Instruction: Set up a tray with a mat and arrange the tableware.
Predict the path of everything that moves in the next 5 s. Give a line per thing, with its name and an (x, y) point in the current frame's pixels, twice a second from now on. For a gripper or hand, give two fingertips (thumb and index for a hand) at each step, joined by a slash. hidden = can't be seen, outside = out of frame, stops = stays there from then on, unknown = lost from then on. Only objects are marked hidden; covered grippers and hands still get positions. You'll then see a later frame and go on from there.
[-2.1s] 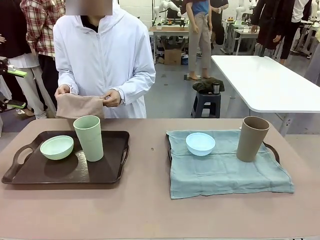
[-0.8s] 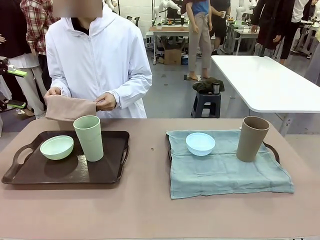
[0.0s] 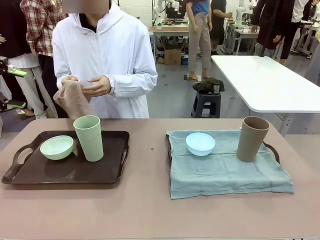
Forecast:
beige cloth mat: (74, 101) (77, 99) (80, 101) (83, 101) (85, 101) (80, 99) (75, 99) (79, 102) (84, 104) (89, 105) (90, 107)
hand on the left: (73, 81)/(69, 84) (80, 81)/(75, 85) (79, 84)/(74, 88) (63, 83)/(59, 87) (44, 86)/(39, 89) (43, 72)/(37, 75) (54, 70)/(51, 73) (73, 74)/(69, 78) (84, 78)/(81, 81) (82, 83)/(80, 86) (64, 88)/(63, 91)
hand on the right: (87, 80)/(82, 89) (86, 77)/(83, 88) (91, 82)/(87, 89) (108, 86)/(107, 90) (130, 93)/(131, 98) (128, 106)/(132, 110) (110, 101)/(110, 106) (86, 75)/(82, 82) (89, 74)/(84, 82) (96, 81)/(94, 86) (115, 89)/(114, 93)
robot's left gripper: (27, 78)/(25, 105) (31, 73)/(25, 97) (27, 72)/(10, 90) (18, 75)/outside (21, 81)/outside (21, 81)/outside (26, 97)/outside (32, 113)/(2, 113) (38, 123)/(11, 125) (43, 127)/(17, 130) (44, 126)/(19, 129)
robot's right gripper: outside (319, 83)/(305, 66) (256, 73)/(240, 71) (197, 96)/(185, 104) (195, 98)/(183, 107) (193, 98)/(181, 107) (174, 99)/(170, 114) (132, 117)/(131, 133) (117, 123)/(117, 139) (113, 127)/(112, 141) (111, 126)/(111, 140)

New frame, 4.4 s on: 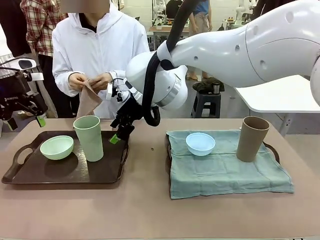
light green bowl: (57, 148) (57, 148) (57, 148) (57, 148) (57, 148) (57, 148) (57, 148) (57, 148) (59, 146) (62, 144) (58, 137)
tall light green cup: (90, 137) (90, 137) (90, 137) (90, 137) (90, 137) (89, 137) (89, 136) (89, 135) (89, 134) (89, 134) (87, 129)
beige cloth mat: (89, 104) (89, 107) (90, 109) (90, 99) (86, 80) (86, 85) (87, 96) (92, 104) (93, 109) (92, 103) (89, 92)
hand on the left: (86, 82)/(83, 85) (68, 87)/(66, 90) (50, 92)/(50, 95) (39, 74)/(38, 78) (34, 45)/(42, 54) (33, 53)/(39, 61) (42, 66)/(45, 73) (58, 78)/(56, 84) (62, 86)/(59, 91) (53, 77)/(52, 83) (41, 60)/(42, 67)
hand on the right: (92, 80)/(90, 84) (112, 87)/(110, 92) (131, 95)/(131, 100) (139, 75)/(136, 80) (134, 49)/(126, 56) (133, 57)/(127, 63) (131, 74)/(128, 79) (134, 90)/(132, 95) (137, 97)/(135, 101) (133, 84)/(131, 89) (130, 65)/(127, 70)
robot's left gripper: (42, 126)/(17, 129) (43, 127)/(17, 130) (50, 126)/(26, 129) (54, 132)/(32, 134) (57, 136)/(35, 138) (60, 140)/(40, 139) (59, 146)/(39, 143) (51, 146)/(50, 146) (53, 145)/(50, 145) (52, 143)/(51, 143) (49, 142)/(48, 142)
robot's right gripper: (113, 127)/(112, 142) (112, 126)/(111, 140) (111, 132)/(110, 146) (107, 136)/(105, 148) (99, 138)/(96, 151) (95, 139)/(91, 151) (93, 138)/(89, 150) (91, 142)/(90, 147) (90, 144)/(90, 146) (91, 141)/(90, 148) (89, 131)/(87, 142)

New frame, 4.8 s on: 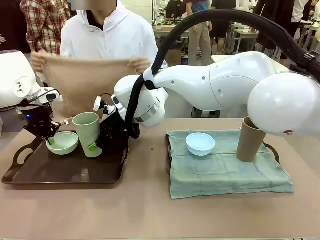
light green bowl: (62, 143) (51, 128) (39, 113) (29, 102) (30, 102) (30, 101) (30, 101) (29, 101) (31, 104) (33, 109) (36, 113)
tall light green cup: (89, 134) (84, 120) (79, 107) (75, 96) (75, 95) (75, 95) (75, 95) (75, 95) (77, 98) (79, 102) (82, 106)
beige cloth mat: (90, 89) (86, 98) (83, 106) (79, 117) (72, 133) (68, 151) (68, 163) stops
hand on the left: (45, 54)/(46, 61) (37, 70)/(37, 76) (29, 86)/(28, 91) (20, 104)/(18, 109) (8, 129)/(5, 135) (3, 153)/(0, 158) (15, 150)/(7, 156) (34, 132)/(24, 136) outside outside outside
hand on the right: (130, 59)/(127, 64) (128, 73)/(126, 78) (126, 86)/(125, 91) (124, 102)/(124, 108) (124, 132)/(124, 138) (118, 154)/(118, 160) (124, 148)/(129, 156) (125, 130)/(133, 136) (130, 125)/(136, 127) (143, 122)/(147, 125) (155, 119)/(158, 123)
robot's left gripper: (52, 143)/(51, 143) (39, 126)/(38, 126) (15, 101)/(14, 101) (16, 102)/(14, 102) (16, 102)/(14, 102) (16, 102)/(14, 102) (16, 102)/(14, 102) (16, 102)/(14, 102) (16, 102)/(14, 102) (16, 102)/(14, 102) (23, 115)/(22, 115)
robot's right gripper: (92, 138)/(90, 149) (85, 114)/(82, 127) (81, 99)/(78, 112) (83, 103)/(80, 116) (82, 102)/(79, 115) (82, 102)/(79, 115) (82, 102)/(79, 115) (82, 102)/(79, 115) (82, 102)/(79, 115) (82, 102)/(79, 115) (88, 111)/(85, 124)

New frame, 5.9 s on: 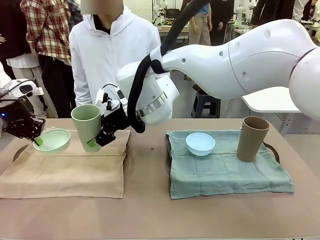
light green bowl: (51, 142) (55, 144) (55, 145) (58, 148) (61, 150) stops
tall light green cup: (89, 127) (92, 138) (92, 139) stops
robot's left gripper: (40, 144)/(39, 144) (43, 146)/(42, 146) (44, 147)/(43, 147) (47, 151)/(46, 151) (58, 150)/(40, 151) (54, 148)/(41, 149) (48, 141)/(31, 141) (43, 131)/(26, 129) (45, 112)/(27, 109) stops
robot's right gripper: (92, 132)/(89, 145) (96, 142)/(93, 154) (96, 142)/(93, 155) (96, 143)/(93, 156) (96, 143)/(94, 157) (106, 145)/(104, 160) (123, 134)/(117, 147) (152, 119)/(137, 129) (174, 109)/(152, 119) (178, 107)/(156, 118) (178, 107)/(156, 118)

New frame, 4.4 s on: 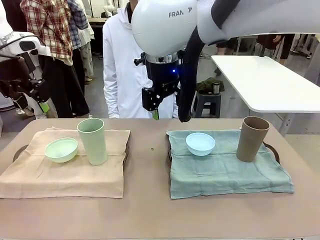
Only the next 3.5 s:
robot's left gripper: (46, 111)/(26, 108) (46, 111)/(27, 108) (46, 111)/(27, 108) (44, 110)/(25, 110) (43, 103)/(26, 110) (27, 86)/(15, 99) outside outside
robot's right gripper: (179, 107)/(157, 118) (178, 107)/(156, 118) (178, 107)/(156, 118) (188, 99)/(165, 108) (235, 92)/(210, 90) (278, 100)/(257, 88) (300, 107)/(287, 90) (308, 115)/(301, 95)

